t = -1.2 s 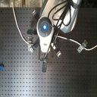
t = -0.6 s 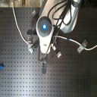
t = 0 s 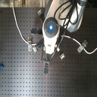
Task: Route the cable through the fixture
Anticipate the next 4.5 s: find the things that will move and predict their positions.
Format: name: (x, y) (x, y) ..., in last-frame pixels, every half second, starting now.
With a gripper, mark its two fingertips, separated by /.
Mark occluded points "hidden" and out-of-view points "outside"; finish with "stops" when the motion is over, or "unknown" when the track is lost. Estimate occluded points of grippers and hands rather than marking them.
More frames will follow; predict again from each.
white cable: (51, 38) (51, 39) (51, 39) (50, 39) (50, 39) (50, 40) (48, 40) (48, 40) (49, 40) (49, 40)
robot's right gripper: (51, 38)/(51, 37) (50, 38)/(50, 37) (50, 39)/(50, 38) (49, 39)/(49, 38) (49, 39)/(49, 38) (49, 38)/(49, 37) (47, 37)/(47, 36) (47, 38)/(47, 37) (48, 39)/(48, 38) (48, 39)/(48, 38)

